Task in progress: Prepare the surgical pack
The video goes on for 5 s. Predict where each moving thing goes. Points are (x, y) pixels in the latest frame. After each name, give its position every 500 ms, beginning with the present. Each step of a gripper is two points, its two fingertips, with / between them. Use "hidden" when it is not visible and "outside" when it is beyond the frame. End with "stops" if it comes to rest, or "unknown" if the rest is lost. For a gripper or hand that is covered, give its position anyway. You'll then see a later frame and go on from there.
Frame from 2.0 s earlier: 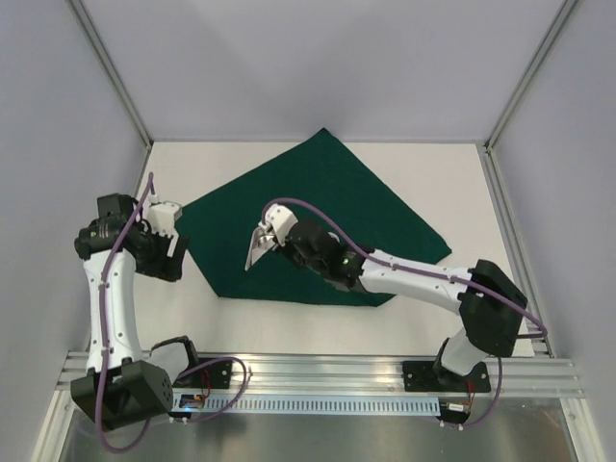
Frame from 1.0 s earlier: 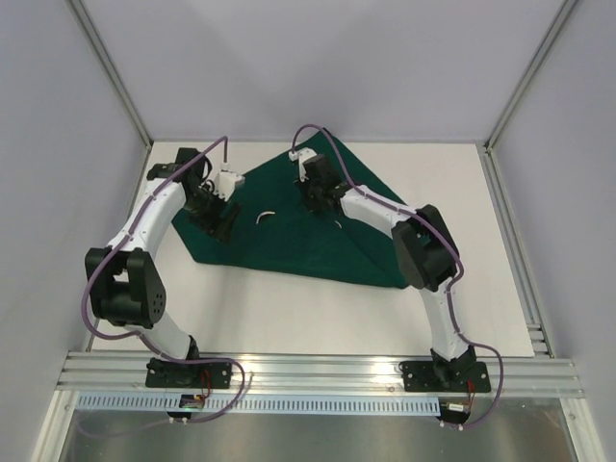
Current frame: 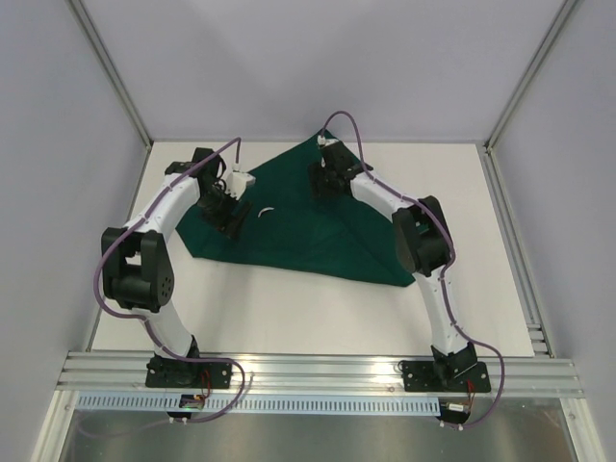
dark green surgical drape: (313, 218) (313, 218) (313, 219) (313, 220) (313, 220) (313, 220) (313, 220) (313, 220) (311, 220) (303, 220) (291, 217)
robot's left gripper: (218, 229)/(238, 241) (212, 233)/(226, 242) (221, 246)/(232, 253) (220, 249)/(231, 255) (206, 231)/(220, 239) (205, 257)/(218, 264) (169, 223)/(192, 228) (163, 235)/(186, 237) (192, 240)/(213, 247) (212, 247)/(231, 256) (215, 244)/(234, 252)
robot's right gripper: (313, 193)/(332, 191) (342, 183)/(346, 183) (346, 258)/(346, 258) (354, 263)/(354, 263) (367, 252)/(367, 252) (378, 280)/(378, 280) (406, 247)/(422, 257) (423, 252)/(439, 267) (427, 253)/(427, 253) (377, 209)/(377, 209) (278, 201)/(278, 201)

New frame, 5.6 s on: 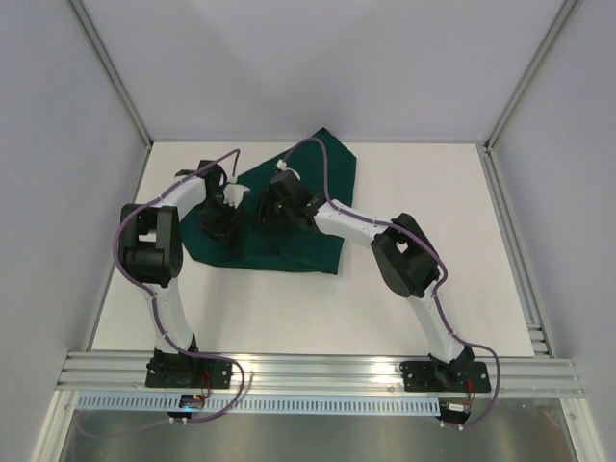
dark green surgical drape: (277, 215) (277, 215) (277, 215) (279, 213) (281, 212) (283, 211) (290, 210) (298, 210) stops
robot's left gripper: (215, 240)/(234, 249) (167, 212)/(193, 217) (155, 216)/(180, 217) (173, 225)/(180, 225) (177, 224)/(177, 224) (208, 194)/(208, 194) (277, 201)/(277, 201) (312, 224)/(312, 224) (313, 232)/(319, 236) (311, 221)/(318, 229) (243, 228)/(254, 233)
robot's right gripper: (252, 219)/(264, 222) (266, 204)/(282, 205) (316, 229)/(333, 230) (328, 227)/(344, 228) (341, 230)/(358, 233) (334, 232)/(351, 234) (325, 234)/(340, 235) (322, 232)/(335, 234) (331, 224)/(346, 227) (337, 221)/(352, 225) (293, 226)/(306, 224)

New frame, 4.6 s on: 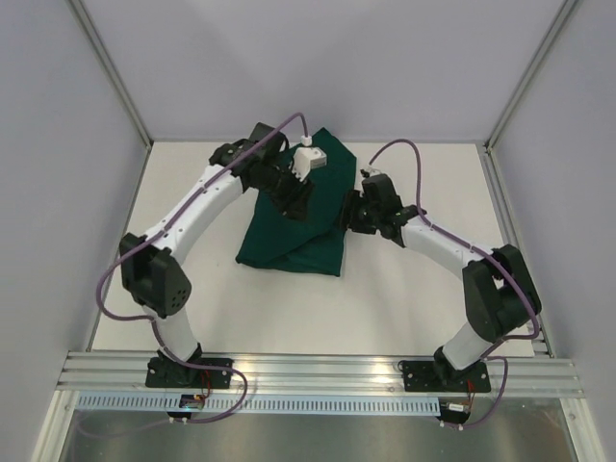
dark green surgical drape: (301, 210) (301, 210) (302, 210) (302, 210) (301, 218) (301, 232) (302, 239) stops
robot's left gripper: (299, 211)/(307, 221) (245, 244)/(256, 248) (246, 249)/(256, 254) (243, 244)/(253, 248) (249, 256)/(255, 258) (243, 286)/(251, 291) (255, 203)/(262, 209) (264, 215)/(272, 218) (260, 214)/(272, 215) (256, 203)/(269, 203) (254, 200)/(268, 200)
robot's right gripper: (333, 223)/(349, 226) (293, 236)/(304, 235) (305, 245)/(317, 244) (335, 234)/(349, 236) (331, 253)/(338, 254) (335, 274)/(349, 274) (343, 198)/(347, 199) (341, 209)/(342, 209) (345, 196)/(349, 198) (344, 184)/(351, 190) (343, 185)/(346, 187)

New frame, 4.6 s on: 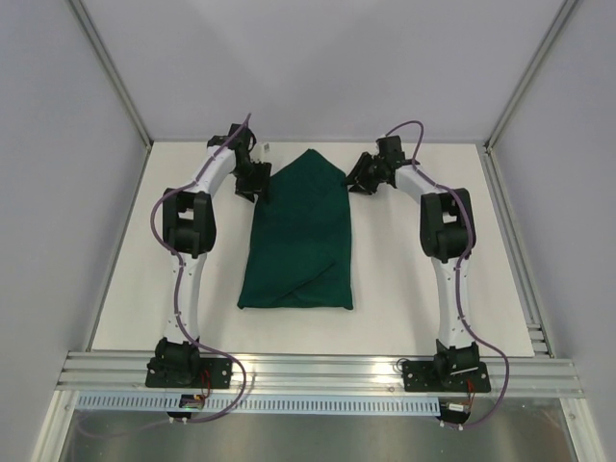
dark green surgical drape: (302, 239) (302, 239) (301, 239) (299, 246) (298, 259) (296, 266) (294, 274) (294, 278) (294, 278) (293, 282) (292, 284)
robot's left gripper: (254, 201)/(269, 201) (256, 201)/(268, 202) (264, 202)/(264, 202) (259, 194)/(259, 194) (248, 259)/(248, 259) (245, 274)/(245, 274) (244, 272)/(244, 272) (244, 272)/(244, 272) (244, 272)/(244, 272) (236, 268)/(245, 281) (220, 267)/(234, 284)
robot's right gripper: (343, 183)/(350, 188) (344, 186)/(345, 187) (343, 187)/(343, 187) (347, 185)/(347, 185) (346, 251)/(346, 251) (352, 261)/(374, 266) (313, 207)/(330, 208) (309, 232)/(316, 234) (311, 227)/(312, 227) (301, 270)/(301, 269) (308, 331)/(310, 326)

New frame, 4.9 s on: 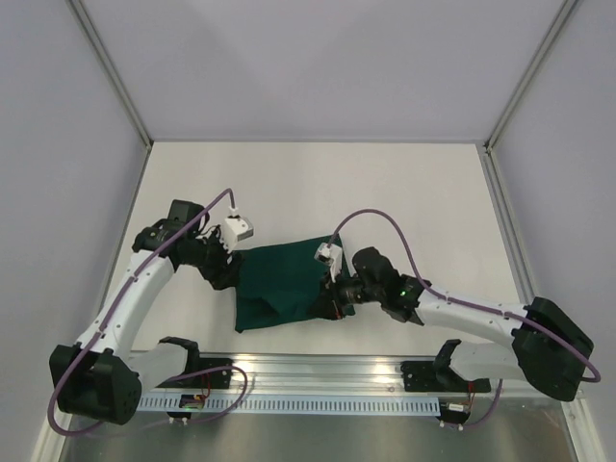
robot's left gripper: (227, 267)/(239, 285) (224, 271)/(239, 290) (229, 276)/(241, 290) (238, 284)/(239, 285) (240, 276)/(246, 301) (259, 303)/(253, 335) (261, 310)/(258, 329) (262, 315)/(261, 322) (263, 315)/(261, 323) (266, 317)/(265, 323) (270, 318)/(269, 322)
robot's right gripper: (306, 315)/(307, 314) (320, 342)/(333, 324) (345, 279)/(365, 277) (335, 280)/(342, 280) (356, 284)/(367, 284) (323, 330)/(324, 330) (316, 335)/(316, 335) (342, 330)/(343, 330) (311, 330)/(311, 330) (298, 331)/(298, 331) (289, 326)/(289, 326)

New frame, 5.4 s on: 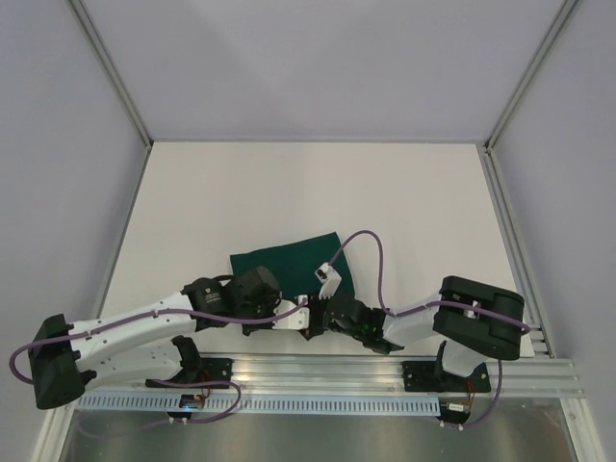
dark green surgical drape: (292, 283) (292, 283) (292, 282) (290, 280) (285, 274) (278, 270) (273, 268) stops
robot's left gripper: (271, 316)/(270, 317) (272, 317)/(272, 317) (272, 310)/(272, 310) (270, 306)/(270, 306) (268, 307)/(268, 307) (267, 305)/(267, 305) (263, 308)/(263, 308) (261, 307)/(261, 313) (272, 297)/(272, 308) (276, 284)/(276, 294) (273, 292)/(273, 306)
robot's right gripper: (286, 322)/(286, 322) (284, 320)/(284, 320) (277, 309)/(277, 309) (279, 292)/(279, 292) (295, 284)/(295, 284) (290, 272)/(290, 272) (319, 260)/(319, 260) (337, 285)/(338, 285) (345, 247)/(346, 247) (321, 273)/(321, 273) (333, 269)/(340, 268)

